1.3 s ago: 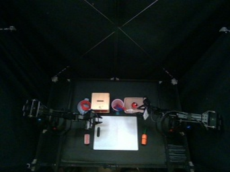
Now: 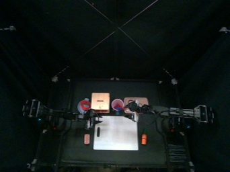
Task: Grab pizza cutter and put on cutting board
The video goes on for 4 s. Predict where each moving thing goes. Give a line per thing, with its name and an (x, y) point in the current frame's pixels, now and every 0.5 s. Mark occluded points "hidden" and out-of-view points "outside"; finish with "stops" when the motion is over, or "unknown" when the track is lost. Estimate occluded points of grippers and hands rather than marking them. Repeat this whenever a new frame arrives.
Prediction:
blue and red pizza cutter: (118, 109) (118, 109) (118, 109) (118, 109) (118, 107) (120, 108) (121, 116) (117, 121) (114, 123)
robot's right gripper: (128, 112) (119, 111) (119, 111) (119, 109) (118, 106) (124, 104) (129, 116) (125, 120) (122, 125)

